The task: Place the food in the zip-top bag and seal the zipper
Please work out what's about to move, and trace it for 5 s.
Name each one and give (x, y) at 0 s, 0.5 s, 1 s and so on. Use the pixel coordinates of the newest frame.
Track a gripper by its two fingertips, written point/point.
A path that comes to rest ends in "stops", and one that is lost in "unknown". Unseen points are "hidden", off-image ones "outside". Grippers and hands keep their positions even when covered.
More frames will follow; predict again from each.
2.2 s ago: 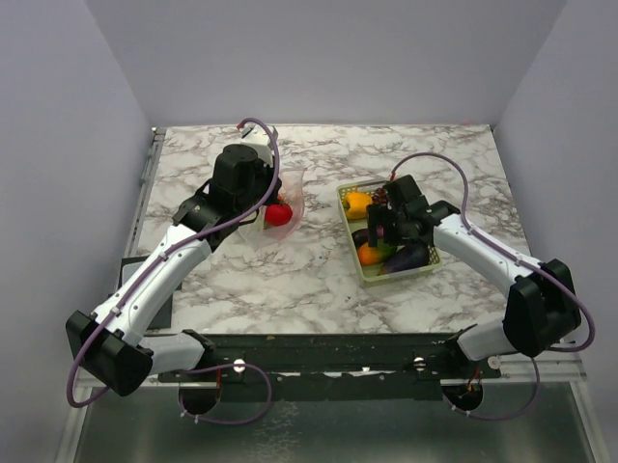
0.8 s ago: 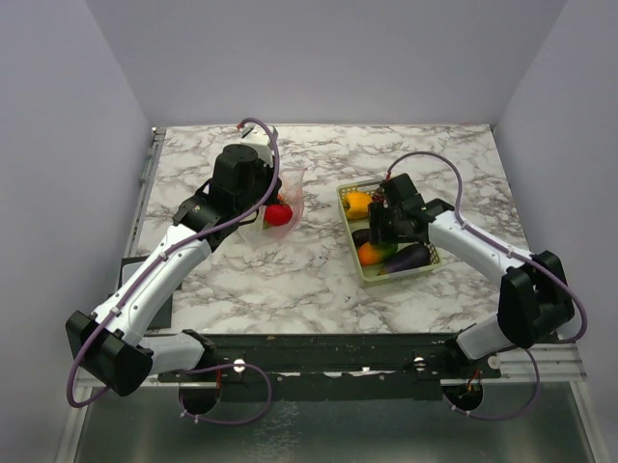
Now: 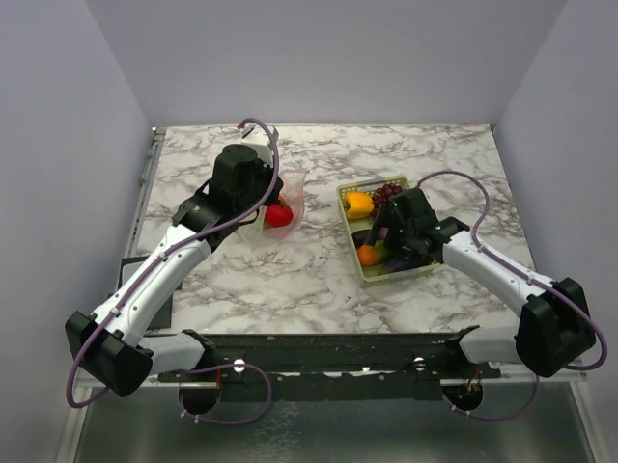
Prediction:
clear zip-top bag: (274, 210) (275, 211) (275, 211) (275, 211) (275, 211) (275, 211) (275, 211) (275, 211) (274, 212) (275, 215) (288, 222)
orange and green mango: (376, 253) (380, 253) (384, 256) (387, 244) (388, 224) (357, 204) (306, 212) (284, 224) (285, 225) (303, 228) (323, 229)
robot's left gripper: (283, 182)/(283, 182) (283, 182)/(283, 182) (283, 182)/(283, 182) (283, 181)/(283, 181) (283, 181)/(283, 181) (283, 181)/(283, 181) (283, 181)/(283, 181) (282, 181)/(282, 181) (281, 180)/(281, 180) (281, 188)/(281, 188) (301, 203)/(301, 203)
robot's right gripper: (367, 241)/(396, 253) (370, 237)/(396, 256) (377, 250)/(391, 260) (383, 241)/(398, 252) (388, 216)/(405, 225) (353, 199)/(369, 203) (299, 212)/(313, 210) (277, 223)/(291, 223) (277, 222)/(292, 226) (298, 223)/(315, 227) (317, 223)/(336, 226)

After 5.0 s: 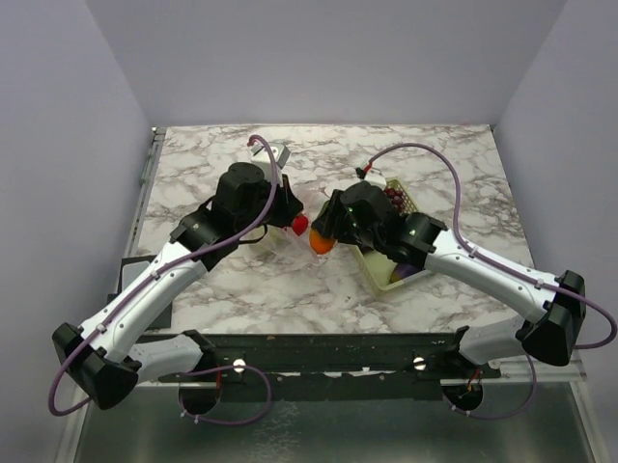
orange and green mango: (324, 230) (323, 230) (313, 230) (301, 232) (287, 233) (285, 232) stops
robot's left gripper: (302, 204)/(302, 204) (311, 198)/(311, 198) (313, 200)/(313, 200) (293, 191)/(293, 191) (290, 192)/(290, 192) stops
robot's right gripper: (318, 224)/(338, 227) (315, 223)/(335, 225) (305, 225)/(324, 225) (295, 222)/(317, 222) (286, 221)/(316, 219) (307, 203)/(339, 201) (345, 208)/(381, 206) (375, 219)/(408, 222) (370, 227)/(398, 234) (370, 230)/(393, 240) (374, 233)/(390, 241)

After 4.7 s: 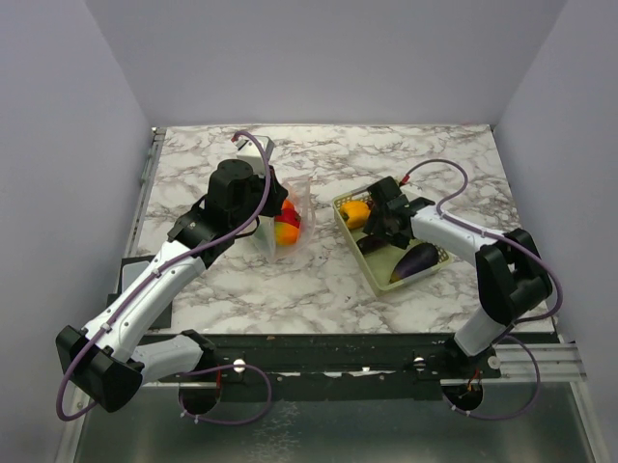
slender purple eggplant: (380, 239) (380, 238) (381, 239) (382, 241) (383, 242) (384, 243) (385, 239) (384, 222) (367, 210) (337, 215) (318, 227)
robot's right gripper: (371, 232)/(393, 242) (376, 233)/(388, 240) (381, 235)/(390, 240) (390, 228)/(392, 229) (378, 230)/(397, 240) (377, 239)/(396, 248) (383, 238)/(391, 243) (388, 216)/(396, 220) (366, 203)/(373, 205) (332, 214)/(338, 211) (313, 228)/(319, 226)

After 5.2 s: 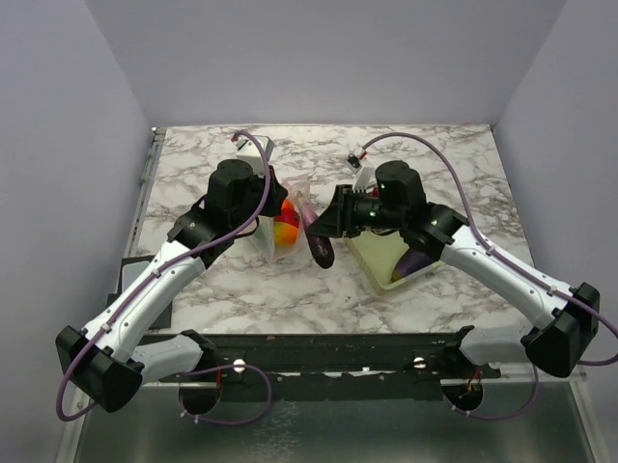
slender purple eggplant: (315, 232) (300, 222) (298, 215) (298, 209) (296, 210) (296, 211) (292, 206) (292, 205) (292, 205) (286, 205) (279, 207)
robot's left gripper: (286, 190)/(286, 190) (285, 190)/(285, 190) (285, 190)/(285, 190) (286, 190)/(286, 190) (287, 191)/(287, 191) (287, 191)/(287, 191) (287, 191)/(287, 191) (287, 190)/(287, 190) (287, 190)/(287, 190) (274, 184)/(274, 184) (254, 180)/(254, 180)
robot's right gripper: (309, 230)/(316, 229) (294, 219)/(301, 220) (293, 209)/(300, 212) (296, 199)/(304, 204) (289, 193)/(305, 203) (288, 188)/(306, 198) (309, 195)/(328, 199) (311, 225)/(328, 227) (309, 225)/(309, 225) (303, 198)/(303, 198) (307, 203)/(307, 203)

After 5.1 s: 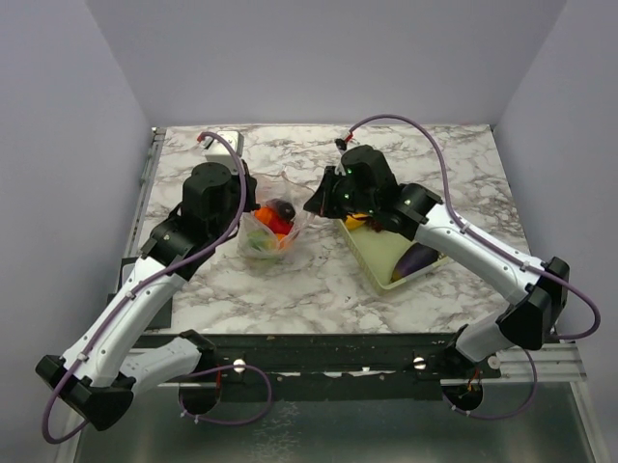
clear zip-top bag: (272, 220) (271, 222) (258, 218) (260, 225) (272, 231) (279, 232) (278, 232) (275, 231) stops
orange and green mango: (272, 241) (274, 245) (264, 241) (260, 246) (271, 250) (281, 250) (280, 250) (277, 249) stops
slender purple eggplant: (277, 207) (278, 213) (265, 209) (270, 215) (285, 219) (294, 219) (293, 219) (289, 218) stops
robot's left gripper: (254, 179)/(254, 179) (255, 174)/(255, 174) (246, 172)/(246, 172) (255, 181)/(255, 181) (273, 198)/(273, 198) (276, 200)/(276, 200) (272, 202)/(272, 202) (266, 199)/(266, 199) stops
robot's right gripper: (307, 206)/(307, 206) (302, 214)/(302, 214) (283, 212)/(283, 212) (291, 221)/(291, 221) (318, 225)/(318, 225) (318, 226)/(329, 227) (343, 213)/(362, 213) (360, 206)/(389, 204) (351, 210)/(377, 206) (345, 208)/(371, 204) (343, 212)/(369, 208)

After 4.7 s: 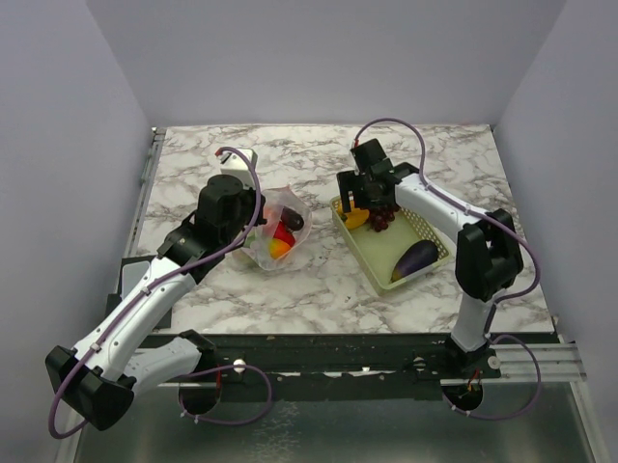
yellow bell pepper: (353, 214) (354, 214) (355, 214) (358, 218) (364, 206) (350, 204) (329, 209) (312, 210) (296, 212) (286, 216) (291, 229)
robot's right gripper: (345, 209)/(371, 205) (342, 213)/(368, 209) (341, 214)/(370, 210) (345, 216)/(370, 213) (353, 203)/(380, 201) (351, 191)/(378, 187) (316, 212)/(340, 197) (290, 213)/(311, 194) (275, 223)/(296, 205) (274, 216)/(300, 197) (278, 214)/(306, 195)

